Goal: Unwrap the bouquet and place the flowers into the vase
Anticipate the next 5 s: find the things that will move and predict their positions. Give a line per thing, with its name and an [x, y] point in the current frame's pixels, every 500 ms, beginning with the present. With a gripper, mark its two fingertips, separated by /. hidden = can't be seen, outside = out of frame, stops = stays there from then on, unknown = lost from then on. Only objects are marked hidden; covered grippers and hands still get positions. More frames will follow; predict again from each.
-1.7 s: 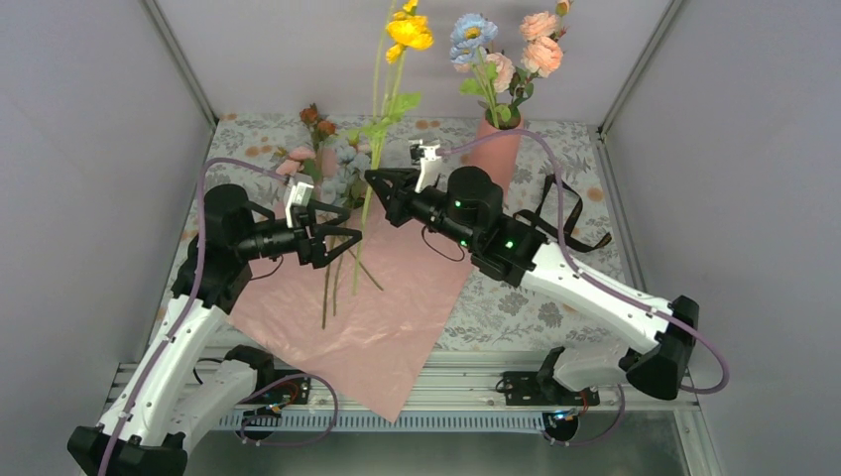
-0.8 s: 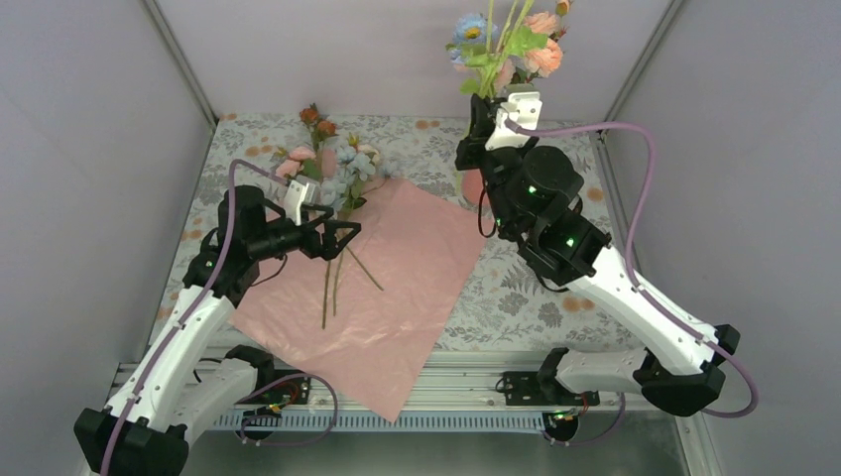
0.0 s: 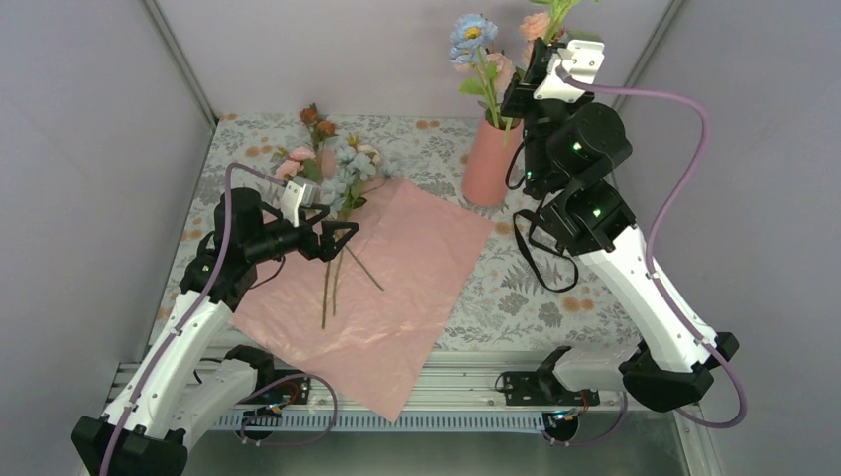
yellow flower stem: [552, 16] [564, 10] [568, 9] [560, 18] [553, 34] [546, 52] [547, 64] [550, 74] stops
robot's left gripper: [329, 209]/[357, 226] [329, 210]/[357, 227] [328, 209]/[356, 227] [328, 209]/[356, 227] [328, 210]/[356, 227] [327, 209]/[356, 225] [319, 213]/[352, 221] [317, 226]/[348, 224] [315, 234]/[340, 229] [319, 238]/[337, 234] [326, 248]/[335, 246]
robot's right gripper: [541, 41]/[545, 42] [573, 11]/[577, 12] outside [549, 30]/[552, 31] [530, 72]/[532, 73] [522, 93]/[524, 93] [515, 106]/[521, 107] [510, 122]/[525, 125] [500, 131]/[544, 138] [497, 150]/[540, 154] [498, 151]/[541, 155]

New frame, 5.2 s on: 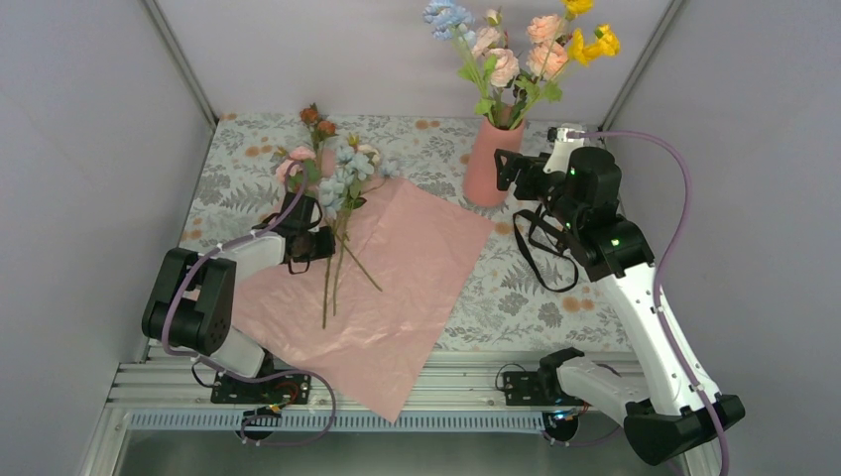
robot's left gripper: [329, 246]/[333, 245] [332, 248]/[333, 248] [331, 229]/[333, 229] [328, 220]/[330, 220] [326, 259]/[338, 255] [337, 261]/[338, 260] [336, 241]/[338, 241] stops
robot's right gripper: [498, 152]/[541, 155] [497, 152]/[540, 155] [489, 164]/[529, 164] [438, 195]/[472, 190] [393, 234]/[419, 225] [384, 243]/[407, 235] [379, 240]/[400, 231] [368, 245]/[387, 236] [350, 243]/[369, 233] [356, 254]/[371, 247] [372, 244]/[373, 243]

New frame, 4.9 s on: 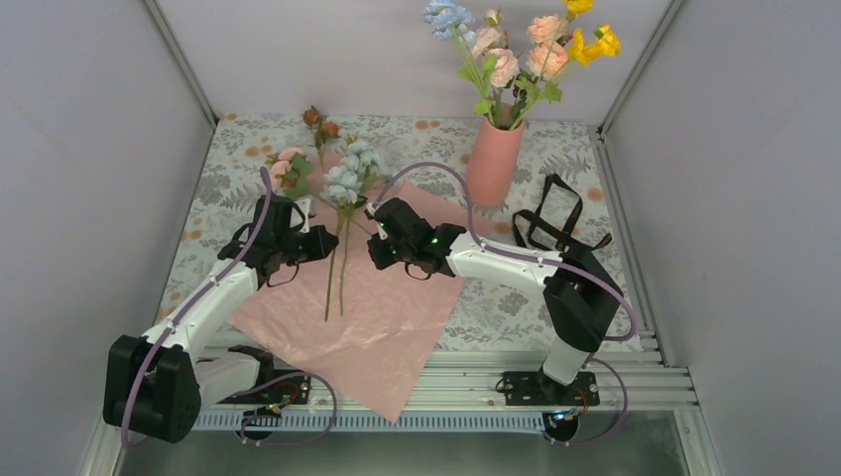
pale blue flower stem: [350, 193] [352, 197] [355, 192] [346, 176] [348, 157] [355, 151] [361, 150] [357, 144] [364, 132] [387, 102] [445, 52]
pink rose stem: [315, 189] [322, 184] [329, 182] [333, 183] stops
robot's left gripper: [335, 240]/[336, 240] [336, 248]/[337, 248] [334, 237]/[335, 237] [327, 223]/[328, 223] [324, 211]/[325, 211] [328, 213]/[329, 213] [330, 216]/[331, 217] [331, 219]/[332, 220] [323, 217]/[339, 228] [316, 214]/[340, 232] [313, 215]/[342, 229]
robot's right gripper: [371, 244]/[372, 244] [378, 236]/[379, 236] [383, 237]/[384, 236] [387, 244]/[390, 243] [374, 233]/[397, 225] [360, 217]/[385, 212] [333, 188]/[348, 187] [335, 189]/[336, 189] [340, 189]/[341, 188] [362, 174]/[363, 173] [421, 100]/[423, 100]

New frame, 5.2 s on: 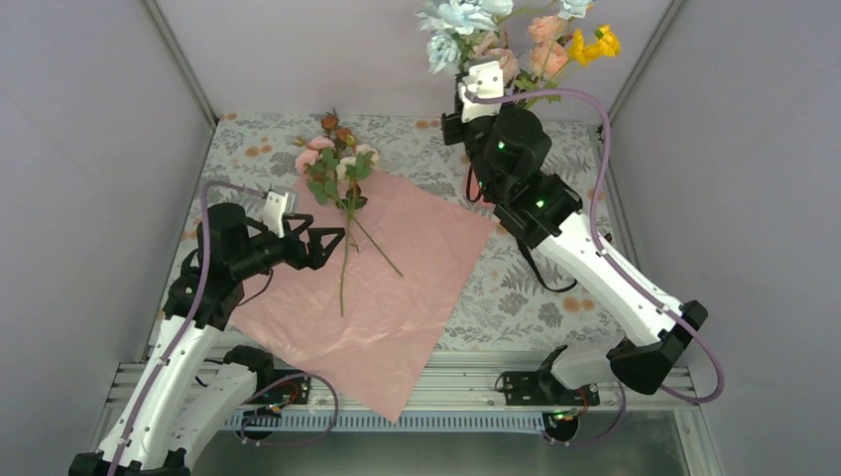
pale blue flower stem: [480, 33] [532, 20] [528, 35] [524, 50] [519, 65] stops
robot's left gripper: [312, 218]/[343, 231] [309, 219]/[341, 232] [309, 219]/[341, 232] [308, 219]/[340, 232] [306, 218]/[339, 230] [303, 223]/[338, 227] [322, 236]/[338, 233] [339, 234]/[351, 229] [356, 216]/[364, 211] [356, 224]/[363, 219] [359, 222]/[362, 220]
robot's right gripper: [460, 74]/[462, 74] [525, 27]/[527, 27] [512, 48]/[514, 48] [497, 89]/[503, 89] [492, 113]/[508, 115] [489, 132]/[530, 138] [479, 172]/[520, 175] [461, 192]/[497, 191] [452, 197]/[488, 195] stops

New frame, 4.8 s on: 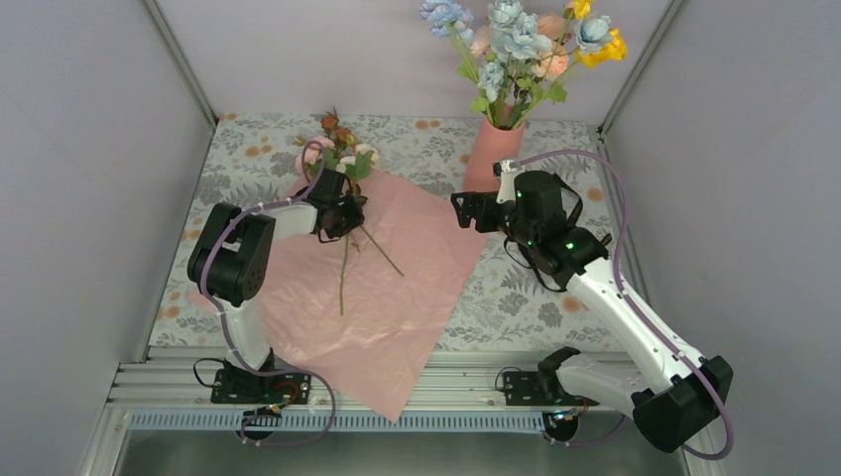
pink rose stem: [334, 188] [339, 182] [332, 164] [336, 143] [363, 138] [376, 142] [382, 145] [380, 137] [414, 99] [481, 55] [541, 23]
robot's left gripper: [358, 222]/[363, 219] [357, 217]/[359, 216] [349, 209]/[350, 208] [350, 196]/[351, 196] [364, 211]/[365, 211] [370, 222]/[371, 223] [371, 226]/[372, 226] [362, 222]/[376, 235] [343, 212]/[369, 231] [333, 215]/[364, 233] [330, 214]/[362, 233]
robot's right gripper: [452, 197]/[488, 195] [452, 197]/[488, 195] [444, 200]/[481, 196] [429, 199]/[458, 195] [402, 203]/[415, 201] [369, 199]/[381, 196] [362, 202]/[367, 201] [363, 201]/[364, 200] [394, 164]/[396, 163] [479, 83]/[482, 83] [534, 55]/[537, 55]

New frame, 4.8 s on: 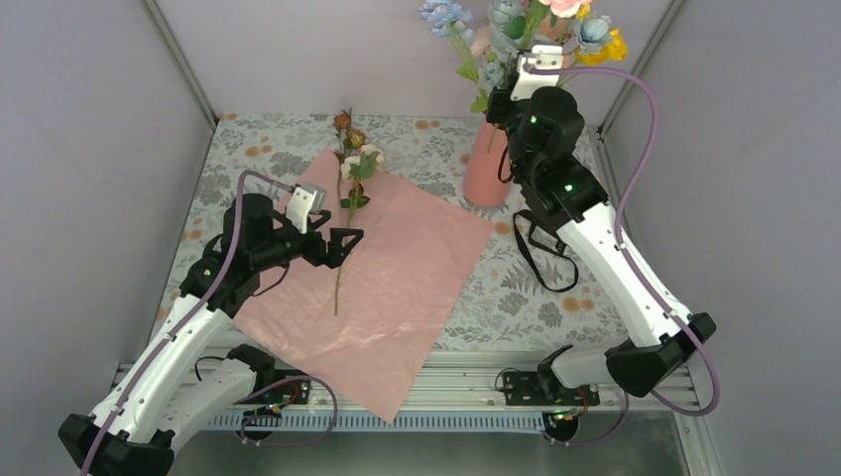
pale blue flower stem: [519, 71] [519, 71] [514, 66] [514, 70] [512, 75] [506, 84] [505, 89] stops
pink rose stem: [532, 26] [558, 16] [557, 20] [556, 44] [567, 64] [566, 75] [568, 85] [569, 90] stops
robot's left gripper: [331, 214]/[362, 233] [329, 213]/[361, 233] [328, 213]/[360, 233] [328, 214]/[360, 234] [322, 214]/[356, 230] [314, 214]/[351, 227] [315, 215]/[352, 228] [318, 217]/[355, 229] [327, 230]/[350, 229] [329, 214]/[340, 211] [338, 214]/[347, 211]
robot's right gripper: [517, 62]/[520, 62] [548, 42]/[551, 43] [536, 48]/[539, 49] [524, 77]/[527, 78] [514, 106]/[522, 107] [526, 104]/[527, 104] [514, 117]/[522, 117] [506, 128]/[526, 129] [483, 166]/[525, 167] [478, 171]/[517, 169] [474, 170]/[513, 167]

